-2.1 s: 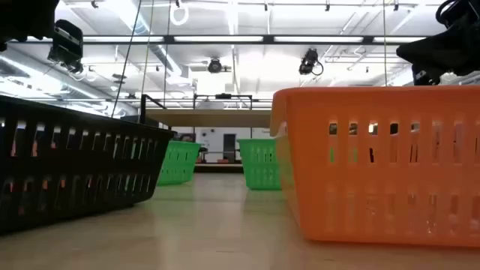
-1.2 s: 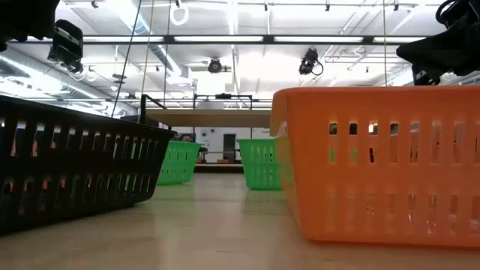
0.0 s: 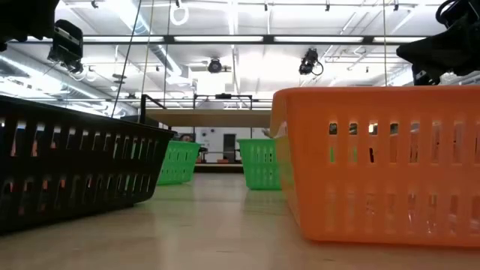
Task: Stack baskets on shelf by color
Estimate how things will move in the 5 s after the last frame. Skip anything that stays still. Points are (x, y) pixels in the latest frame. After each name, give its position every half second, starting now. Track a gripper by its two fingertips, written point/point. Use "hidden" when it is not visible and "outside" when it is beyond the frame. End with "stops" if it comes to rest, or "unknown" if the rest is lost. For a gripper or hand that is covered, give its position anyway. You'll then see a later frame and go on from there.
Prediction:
green plastic basket: (172, 162) (172, 162) (172, 162) (172, 162) (172, 162) (172, 162) (172, 162) (172, 162) (171, 162) (177, 147) (191, 109)
robot's left gripper: outside outside outside outside (116, 10)/(112, 3) (151, 12)/outside (195, 62)/(206, 48) (163, 122)/(177, 119) (160, 132)/(177, 131) (155, 165)/(165, 172) (172, 144)/(172, 145)
robot's right gripper: (397, 52)/(395, 53) (397, 52)/(395, 53) (397, 52)/(395, 53) (397, 47)/(396, 48) (396, 46)/(395, 47) (396, 45)/(394, 46) (394, 56)/(388, 62) (400, 59)/(384, 74) (400, 64)/(384, 79) stops

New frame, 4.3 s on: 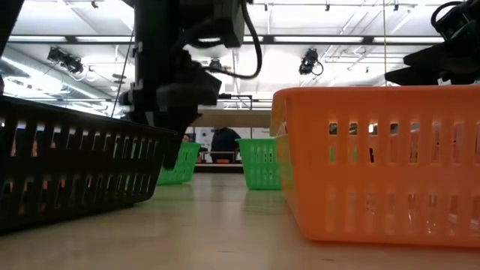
green plastic basket: (171, 163) (186, 124) (200, 86) (215, 47) (202, 67) (189, 86) (181, 98) (181, 98) (180, 98) (177, 98) (173, 97)
robot's left gripper: (152, 162)/(167, 170) (161, 167)/(162, 167) (198, 77)/(198, 77) (210, 47)/(210, 47) (200, 74)/(200, 74) (181, 104)/(180, 104) (169, 102)/(168, 102) (168, 100)/(168, 100) (168, 90)/(168, 90) (150, 99)/(150, 100) (158, 87)/(158, 88)

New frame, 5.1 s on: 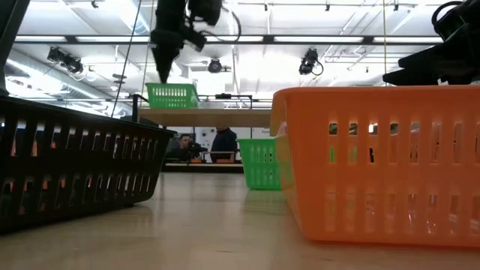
black plastic basket: (73, 164) (73, 164) (73, 164) (73, 164) (73, 164) (73, 164) (73, 164) (75, 161) (130, 114) (229, 46) (224, 80)
robot's left gripper: (164, 82)/(164, 82) (183, 75)/(183, 75) (206, 90)/(206, 91) (193, 92)/(193, 93) (209, 61)/(209, 60) (124, 2)/outside outside outside (129, 96)/(128, 96) (227, 56)/(227, 56) (222, 86)/(222, 86)
robot's right gripper: (396, 67)/(381, 80) (396, 67)/(381, 80) (396, 68)/(381, 81) (396, 69)/(381, 82) (396, 69)/(381, 82) (395, 75)/(382, 88) (396, 93)/(382, 103) (398, 106)/(384, 114) (398, 107)/(384, 115) (403, 106)/(387, 115) (405, 106)/(387, 115)

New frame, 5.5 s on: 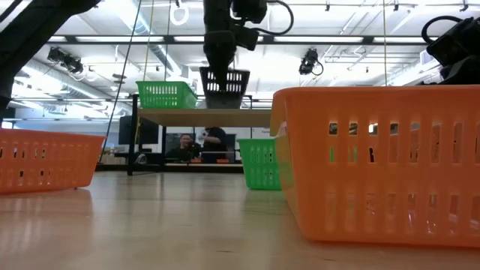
robot's left gripper: (221, 90)/(221, 90) (221, 91)/(221, 90) (218, 89)/(217, 89) (217, 90)/(217, 90) (221, 90)/(221, 90) (222, 88)/(221, 89) (223, 67)/(223, 68) (220, 44)/(221, 41) (138, 67)/(140, 65) (66, 81)/(67, 83) (52, 133)/(53, 137)
robot's right gripper: (405, 107)/(387, 114) (405, 107)/(387, 115) (405, 107)/(387, 115) (405, 107)/(387, 115) (405, 107)/(387, 115) (405, 107)/(387, 115) (405, 107)/(387, 115) (405, 107)/(387, 116) (412, 110)/(393, 122) (420, 113)/(398, 126) (426, 116)/(402, 130)

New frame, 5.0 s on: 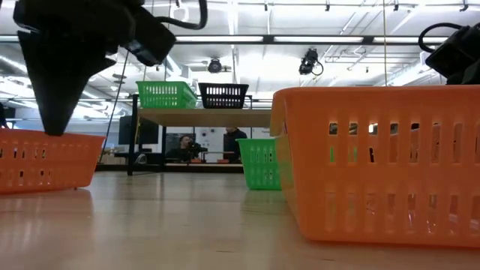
orange plastic basket: (42, 160) (38, 160) (40, 159) (65, 146) (153, 89) (233, 38) (248, 53) (263, 69) (275, 79) (272, 93) (274, 96)
robot's left gripper: (52, 133)/(53, 137) (13, 148)/(12, 155) (21, 136)/(23, 145) (36, 181)/(36, 185) (169, 101)/(169, 101) (256, 6)/(256, 6) (276, 27)/(276, 27) (269, 70)/(269, 70) (280, 86)/(280, 86) (277, 89)/(279, 89) (284, 85)/(286, 85)
robot's right gripper: (426, 116)/(402, 130) (426, 117)/(402, 131) (428, 119)/(403, 132) (427, 119)/(402, 132) (427, 121)/(402, 133) (413, 116)/(392, 125) (386, 101)/(373, 106) (377, 109)/(369, 113) (379, 114)/(370, 119) stops

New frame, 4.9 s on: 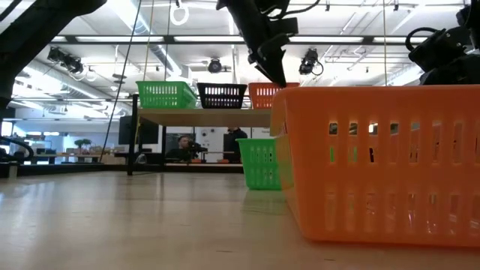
robot's left gripper: (281, 87)/(283, 87) (284, 84)/(286, 84) (293, 76)/(295, 76) (267, 85)/(268, 85) (283, 68)/(284, 67) (249, 49)/(249, 49) (184, 50)/(184, 49) (148, 35)/(148, 34) (133, 44)/(132, 42) (125, 45)/(124, 44) (124, 59)/(124, 58)
robot's right gripper: (379, 114)/(370, 118) (379, 114)/(370, 118) (379, 115)/(370, 118) (379, 115)/(370, 119) (376, 107)/(368, 113) (379, 112)/(370, 118) (364, 84)/(356, 92) (335, 76)/(326, 81) (362, 108)/(333, 107) (384, 119)/(353, 113) (400, 137)/(373, 131)

